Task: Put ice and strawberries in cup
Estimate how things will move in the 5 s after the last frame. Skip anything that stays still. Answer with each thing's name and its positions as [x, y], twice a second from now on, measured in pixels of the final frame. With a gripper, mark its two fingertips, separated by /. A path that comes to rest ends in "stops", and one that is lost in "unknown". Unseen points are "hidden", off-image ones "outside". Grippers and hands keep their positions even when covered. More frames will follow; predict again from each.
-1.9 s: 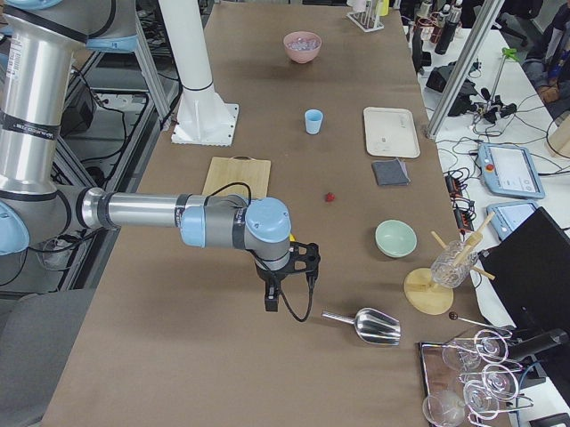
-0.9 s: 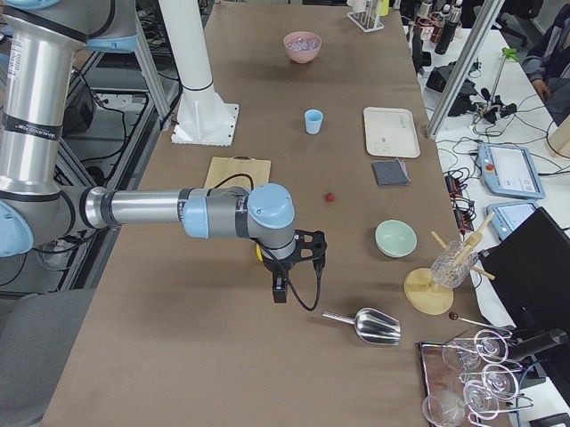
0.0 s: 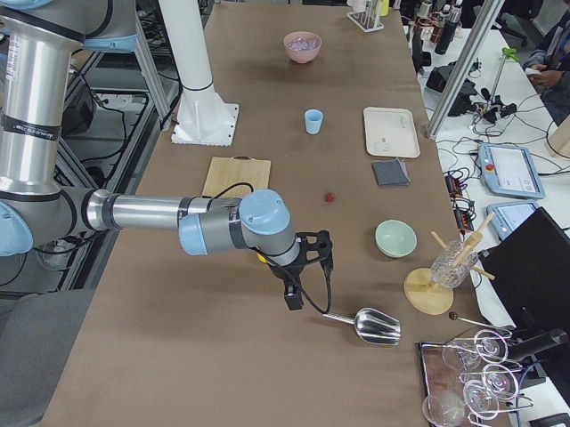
robot's left gripper: outside outside outside/[317, 3] [314, 17]/[309, 23] [308, 31]/[302, 37] [303, 39]/[296, 46] [301, 42]/[294, 49] [302, 43]/[294, 50] [300, 46]/[294, 52] stops
robot's right gripper: [298, 272]/[300, 305] [298, 270]/[301, 303] [298, 260]/[301, 293] stops

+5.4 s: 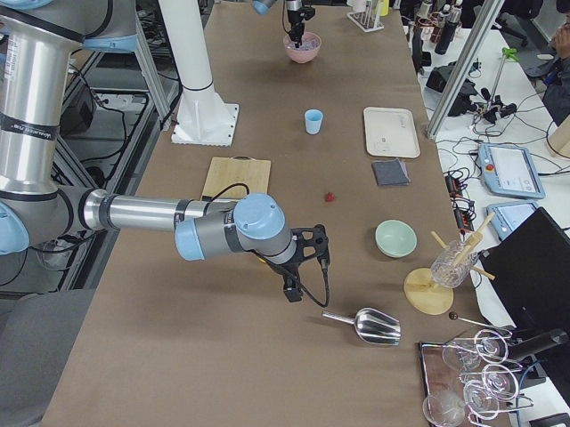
clear ice cube: [297, 45] [305, 41] [313, 46] [320, 56] [317, 73] [314, 90] [312, 103] [314, 106] hidden hidden hidden
robot's left gripper: [299, 48]/[297, 50] [305, 43]/[303, 45] [318, 44]/[316, 45] [321, 58]/[320, 58] [315, 80]/[315, 80] [312, 98]/[312, 99] [313, 106]/[313, 107] [315, 107]/[315, 108] [316, 107]/[317, 108] [314, 104]/[315, 105] [310, 89]/[310, 92]

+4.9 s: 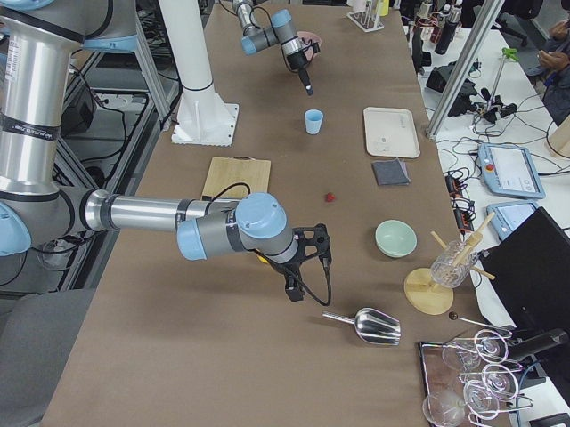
robot's left gripper: [311, 96]/[312, 98] [312, 70]/[310, 77] [317, 43]/[311, 52] [318, 37]/[310, 46] [312, 41]/[304, 48] [309, 40]/[301, 47] [310, 42]/[301, 49] stops

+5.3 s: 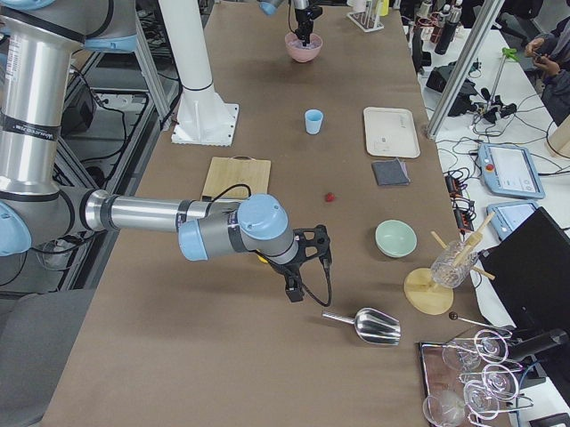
clear ice cube: [306, 46] [306, 45] [307, 41] [311, 38] [320, 39] [322, 55] [319, 78] [311, 99] hidden hidden hidden
robot's left gripper: [308, 46]/[304, 49] [308, 45]/[305, 47] [308, 44]/[306, 45] [311, 37]/[309, 38] [321, 39]/[320, 39] [326, 54]/[326, 54] [322, 78]/[322, 78] [312, 99]/[313, 99] [310, 108]/[310, 108] [313, 106]/[314, 106] [315, 107]/[316, 107]

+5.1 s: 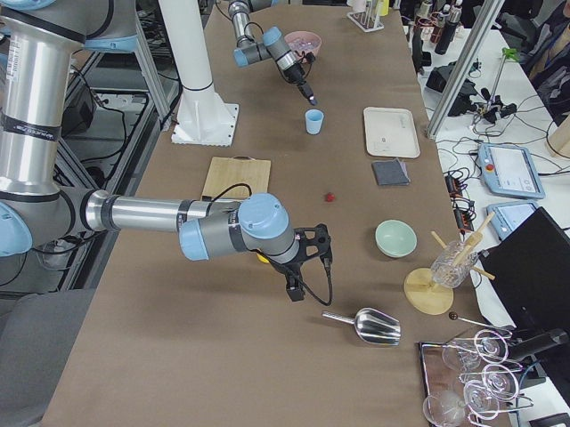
robot's left gripper: [314, 106]/[316, 107] [310, 98]/[313, 99] [312, 69]/[311, 76] [317, 44]/[312, 53] [317, 39]/[309, 48] [320, 41]/[309, 48] [321, 41]/[311, 48] [319, 43]/[310, 48] [316, 43]/[309, 48] stops

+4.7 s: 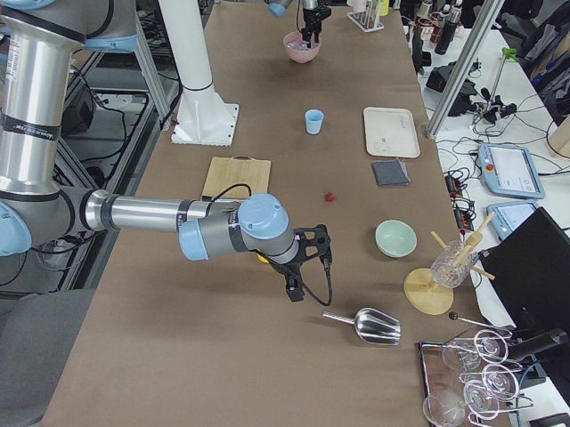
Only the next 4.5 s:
clear ice cube: [311, 47] [311, 47] [310, 47] [311, 45] [312, 40] [317, 45] [317, 64] [316, 80] [316, 92] [316, 104]
robot's left gripper: [316, 46]/[309, 50] [314, 48]/[307, 53] [311, 50]/[307, 52] [309, 50]/[306, 51] [311, 45]/[309, 45] [318, 44]/[316, 44] [319, 60]/[319, 60] [312, 86]/[313, 86] [311, 102]/[312, 103] [314, 109]/[315, 109]

